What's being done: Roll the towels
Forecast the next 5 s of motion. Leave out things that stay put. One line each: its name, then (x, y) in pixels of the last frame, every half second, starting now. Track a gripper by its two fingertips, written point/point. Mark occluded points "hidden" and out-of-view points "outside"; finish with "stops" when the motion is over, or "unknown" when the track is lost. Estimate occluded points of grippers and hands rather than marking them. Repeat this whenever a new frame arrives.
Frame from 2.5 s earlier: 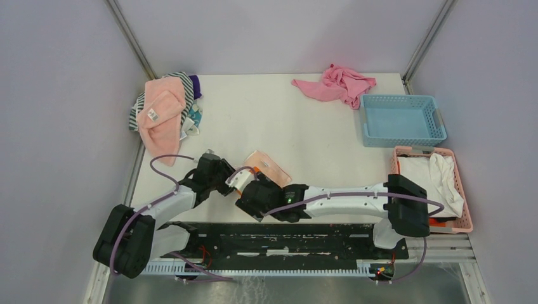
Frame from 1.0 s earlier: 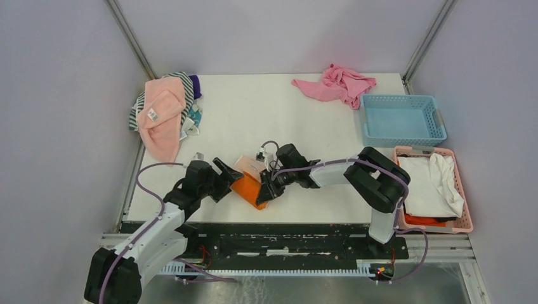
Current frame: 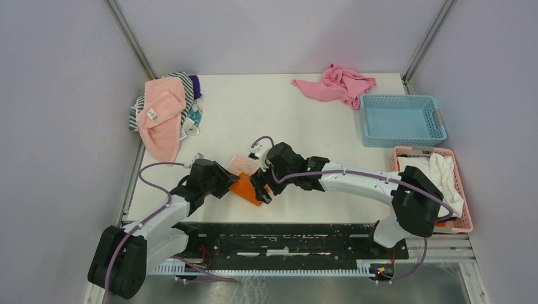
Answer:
robot's left gripper: (231, 186)/(237, 178) (231, 186)/(238, 177) (231, 183)/(237, 175) (235, 182)/(246, 171) (227, 186)/(240, 173) (230, 186)/(239, 177) (232, 184)/(240, 176) (233, 183)/(241, 175) (235, 178)/(245, 171) (237, 176)/(248, 169) (240, 175)/(250, 168)
robot's right gripper: (257, 198)/(268, 183) (250, 209)/(259, 187) (255, 194)/(259, 185) (259, 195)/(259, 195) (256, 200)/(256, 200) (256, 200)/(256, 200) (262, 206)/(274, 191) (242, 207)/(249, 186) (250, 199)/(256, 182) (254, 195)/(261, 177) (257, 192)/(264, 174)

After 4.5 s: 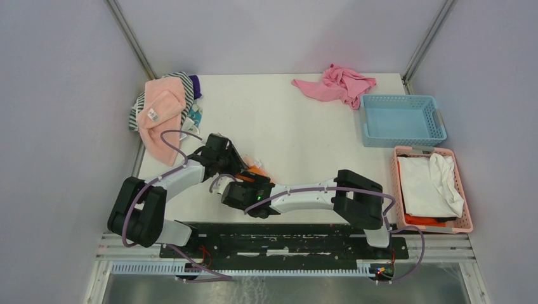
orange and peach towel: (255, 173) (257, 171) (262, 169) (268, 168) (272, 169) (274, 172) (275, 172) stops
robot's left gripper: (237, 176)/(248, 169) (240, 174)/(251, 167) (242, 172)/(254, 164) (232, 149)/(245, 139) (231, 172)/(243, 160) (249, 170)/(259, 157) (262, 167)/(267, 161) stops
robot's right gripper: (254, 195)/(261, 176) (257, 191)/(264, 173) (260, 185)/(262, 181) (271, 180)/(274, 176) (277, 183)/(279, 179) (275, 185)/(277, 181) (273, 189)/(278, 180) (269, 188)/(280, 175) (270, 186)/(281, 172) (262, 180)/(275, 165) (268, 183)/(280, 168)

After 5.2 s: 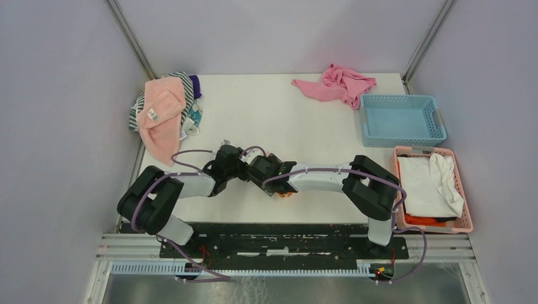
orange and peach towel: (277, 175) (284, 171) (318, 147) (382, 112) (382, 123) (377, 123) stops
robot's left gripper: (261, 170)/(266, 163) (256, 169)/(263, 158) (207, 132)/(223, 119) (196, 143)/(217, 133) (195, 144)/(216, 134) stops
robot's right gripper: (272, 184)/(283, 171) (276, 177)/(279, 174) (317, 142)/(322, 138) (394, 111)/(401, 109) (376, 122)/(381, 120) (368, 127)/(373, 126) (366, 128)/(376, 128) (364, 128)/(380, 129) (367, 127)/(379, 128) (365, 130)/(376, 132) (366, 127)/(383, 130)

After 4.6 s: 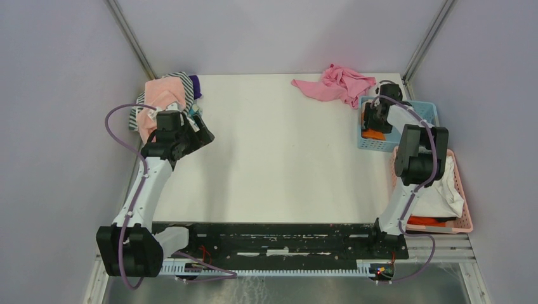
long peach towel: (162, 117) (162, 117) (162, 117) (164, 118) (168, 116) (175, 109) (238, 125) (293, 145) (288, 145) (283, 145) (279, 148)
robot's left gripper: (193, 147)/(213, 136) (193, 146)/(213, 136) (186, 147)/(205, 135) (155, 126)/(168, 109) (167, 112)/(172, 102) (169, 82)/(169, 82) (267, 81)/(276, 79) (242, 146)/(261, 144) (243, 165)/(259, 162) (246, 160)/(246, 160) (193, 147)/(193, 147)
robot's right gripper: (364, 130)/(378, 132) (369, 126)/(388, 129) (353, 127)/(376, 131) (319, 148)/(339, 144) (316, 151)/(336, 146) (315, 151)/(335, 146) (319, 150)/(339, 145) (320, 156)/(340, 153) (316, 164)/(334, 162) (315, 159)/(319, 158) (344, 117)/(344, 117)

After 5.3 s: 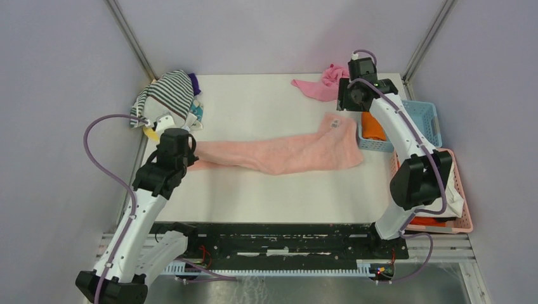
long peach towel: (286, 151) (284, 152) (278, 154) (276, 154) (273, 150) (267, 141) (267, 172) (267, 170) (266, 157) (265, 162) (265, 162)
robot's left gripper: (187, 152)/(187, 152) (178, 149)/(178, 149) (168, 151)/(168, 151) (167, 151)/(167, 151) (158, 141)/(158, 141) (109, 127)/(109, 127) (149, 137)/(149, 137) (173, 138)/(173, 138) (169, 140)/(169, 140) (166, 163)/(166, 163) (166, 174)/(169, 172)
robot's right gripper: (342, 107)/(356, 108) (346, 153)/(358, 153) (350, 159)/(360, 160) (345, 168)/(351, 169) (357, 144)/(357, 144) (403, 120)/(403, 120) (383, 130)/(383, 130) (357, 115)/(357, 115) (362, 125)/(362, 125) (363, 153)/(363, 153) (360, 169)/(362, 169)

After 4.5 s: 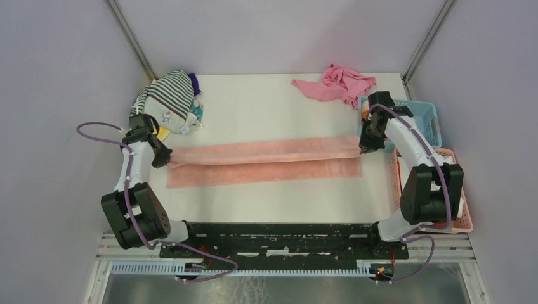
robot's left gripper: (166, 162)/(166, 162) (167, 174)/(169, 172) (158, 164)/(172, 151) (172, 184)/(182, 168) (171, 185)/(173, 181) (170, 186)/(172, 181) (169, 183)/(171, 178) (165, 175)/(165, 175) (164, 182)/(169, 173) (169, 179)/(173, 173) (164, 173)/(165, 172)
robot's right gripper: (364, 152)/(364, 152) (360, 168)/(362, 169) (353, 147)/(366, 151) (303, 154)/(314, 153) (295, 160)/(302, 159) stops

